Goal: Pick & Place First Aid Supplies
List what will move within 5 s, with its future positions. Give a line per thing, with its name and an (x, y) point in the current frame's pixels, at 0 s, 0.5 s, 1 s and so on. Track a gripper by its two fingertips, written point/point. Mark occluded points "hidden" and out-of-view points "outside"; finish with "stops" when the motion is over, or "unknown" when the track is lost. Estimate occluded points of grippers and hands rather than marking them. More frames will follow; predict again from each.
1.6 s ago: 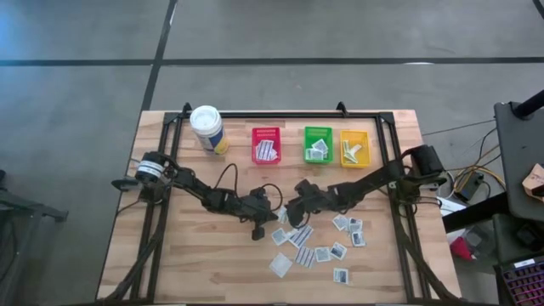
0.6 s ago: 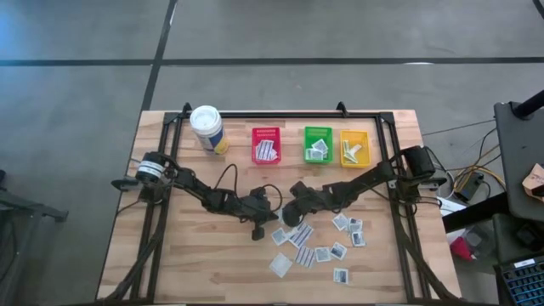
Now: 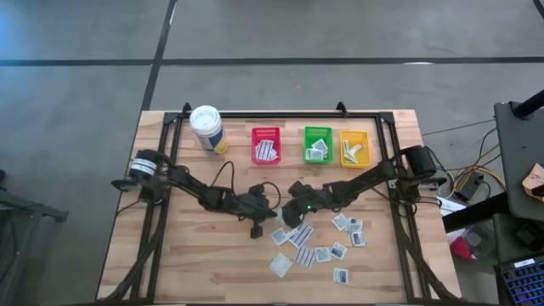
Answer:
small wrapped bandage: (280, 215) (288, 202) (297, 184) (315, 161) hidden hidden hidden hidden hidden (357, 163) (357, 163)
robot's left gripper: (277, 215)/(277, 215) (270, 207)/(270, 207) (258, 203)/(258, 203) stops
robot's right gripper: (283, 209)/(283, 209) (288, 200)/(288, 200) (296, 182)/(297, 182) (317, 156)/(317, 156) (344, 145)/(344, 145) (354, 150)/(354, 150) (355, 156)/(356, 155) (350, 161)/(354, 159) (345, 180)/(348, 178) (348, 205)/(350, 203) (355, 221)/(357, 217)

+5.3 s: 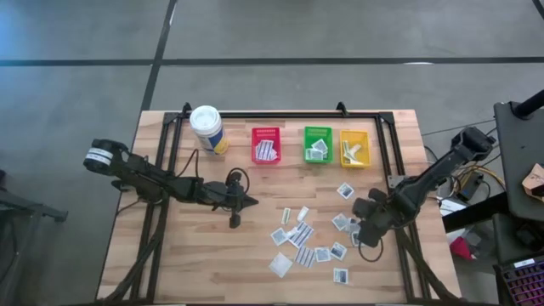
square wipe packet: (340, 222) (340, 222) (339, 222) (334, 219) (322, 212) (307, 211) (306, 210) (306, 210) (306, 210) (305, 211) (304, 214)
square wipe packet: (354, 225) (354, 225) (349, 225) (340, 224) (328, 216) (312, 214) stops
robot's left gripper: (258, 202)/(258, 202) (258, 202)/(258, 202) (258, 202)/(258, 202) (258, 202)/(258, 202) (258, 202)/(258, 202) (266, 204)/(266, 204) (278, 210)/(278, 210) (290, 215)/(290, 215) (287, 217)/(287, 217) stops
robot's right gripper: (359, 224)/(361, 218) (361, 228)/(362, 221) (357, 231)/(359, 224) (346, 233)/(348, 227) (330, 219)/(335, 215) (313, 215)/(318, 212) (312, 215)/(316, 211) (311, 211)/(314, 209) (308, 210)/(312, 207) (309, 214)/(311, 211) (311, 221)/(312, 219)

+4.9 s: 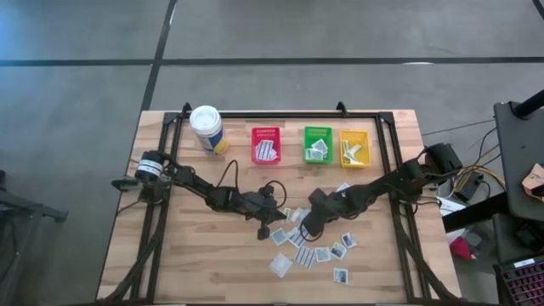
robot's left gripper: (286, 217)/(286, 217) (286, 217)/(286, 217) (286, 218)/(286, 218) (285, 217)/(285, 217) (285, 217)/(285, 217) (284, 217)/(284, 217) (284, 217)/(284, 217) (282, 218)/(282, 218) (278, 217)/(278, 217) (274, 215)/(274, 215) (260, 206)/(260, 206)
robot's right gripper: (310, 220)/(312, 218) (311, 221)/(313, 219) (309, 222)/(309, 215) (304, 224)/(302, 214) (305, 226)/(302, 216) (307, 227)/(305, 219) (307, 225)/(306, 223) (308, 223)/(308, 223) (306, 202)/(306, 202) (310, 163)/(310, 163) (318, 140)/(318, 140)

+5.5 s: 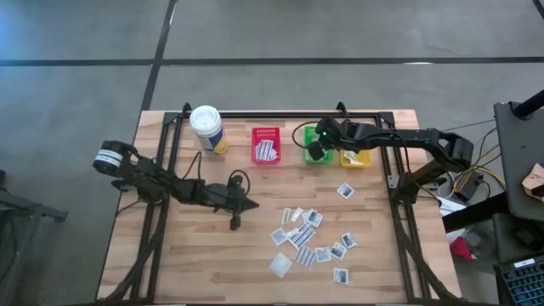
robot's left gripper: (258, 205)/(258, 205) (258, 206)/(258, 206) (261, 206)/(261, 206) (262, 210)/(262, 210) (265, 210)/(265, 210) (271, 216)/(271, 216) (281, 214)/(281, 214) (288, 213)/(288, 213) (285, 207)/(285, 207) stops
robot's right gripper: (321, 139)/(321, 139) (321, 144)/(322, 144) (318, 146)/(322, 144) (312, 165)/(316, 161) (299, 193)/(301, 189) (292, 205)/(294, 201) (292, 204)/(293, 202) (292, 204)/(293, 202) (293, 211)/(294, 209) (294, 215)/(294, 212) (294, 214)/(292, 207)

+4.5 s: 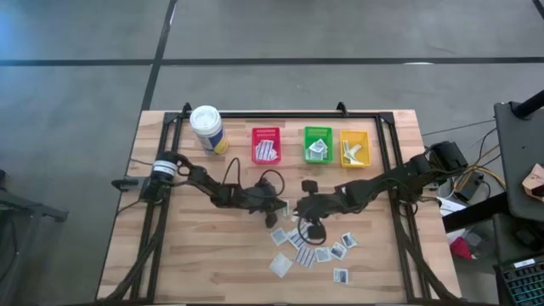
robot's right gripper: (294, 215)/(294, 212) (294, 214)/(292, 207) (291, 219)/(289, 214) (289, 216)/(287, 212) (288, 213)/(287, 211) (288, 211)/(288, 211) (290, 213)/(290, 213) (288, 214)/(288, 214) stops

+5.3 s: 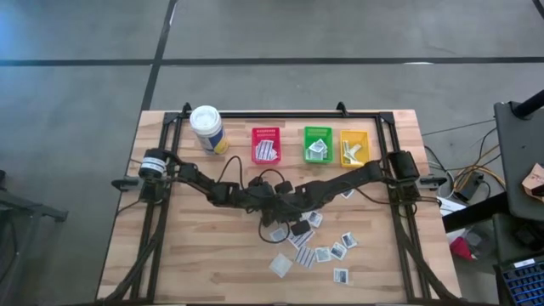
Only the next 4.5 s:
robot's left gripper: (280, 202)/(280, 202) (280, 202)/(280, 202) (280, 202)/(280, 202) (280, 202)/(280, 202) (281, 201)/(281, 201) (278, 199)/(278, 199) (266, 196)/(266, 196) (261, 195)/(261, 195) stops
robot's right gripper: (284, 214)/(282, 211) (286, 213)/(284, 209) (285, 214)/(284, 211) (285, 215)/(285, 215) (286, 218)/(286, 218) (290, 211)/(290, 211) (295, 198)/(295, 198) (307, 175)/(307, 175) (331, 150)/(331, 150) (345, 147)/(345, 146)

